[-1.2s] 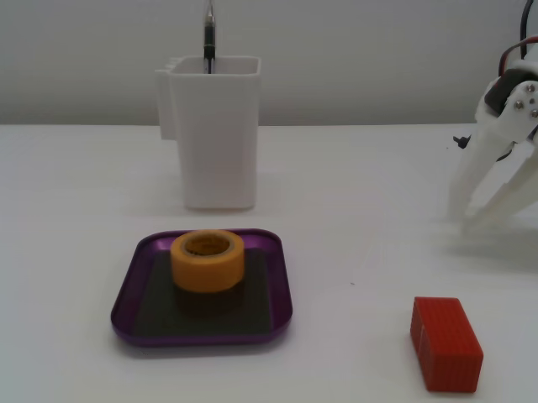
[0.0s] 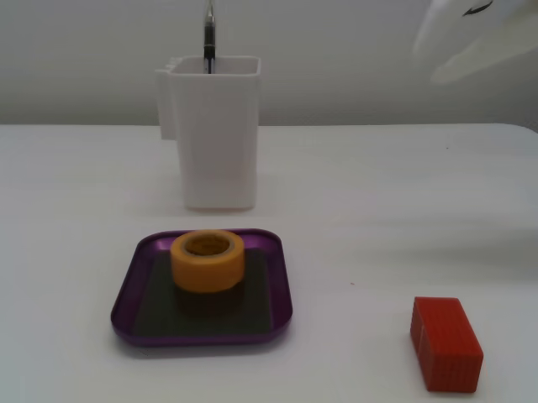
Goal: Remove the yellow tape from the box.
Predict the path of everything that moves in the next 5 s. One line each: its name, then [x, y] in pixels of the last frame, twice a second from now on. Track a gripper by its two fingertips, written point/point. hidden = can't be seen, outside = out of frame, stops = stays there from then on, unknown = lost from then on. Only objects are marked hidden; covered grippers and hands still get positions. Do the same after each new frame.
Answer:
yellow tape roll: [208, 261] [208, 261] [208, 261] [209, 263] [209, 264] [210, 260] [212, 254] [211, 229] [215, 108] [301, 85] [372, 198]
white robot gripper: [418, 59]/[435, 80] [338, 150]/[374, 159] [219, 200]/[272, 209] [210, 247]/[260, 247] [211, 258]/[256, 257] [211, 252]/[251, 253] [217, 247]/[252, 250] [223, 232]/[251, 241] [228, 110]/[259, 127] [315, 86]/[343, 105] [380, 198]/[407, 211]

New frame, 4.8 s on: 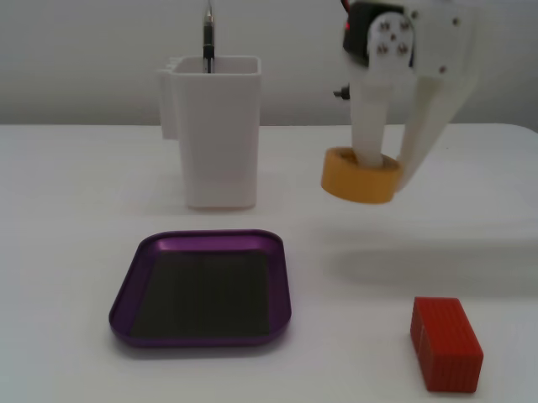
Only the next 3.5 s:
yellow tape roll: [361, 175] [387, 231] [394, 249] stops
white robot gripper: [371, 175]/[398, 190] [395, 232]/[421, 242] [401, 250]/[433, 254] [393, 217]/[436, 218] [422, 12]/[453, 55] [431, 80]/[456, 113] [440, 148]/[458, 170] [449, 216]/[461, 228]

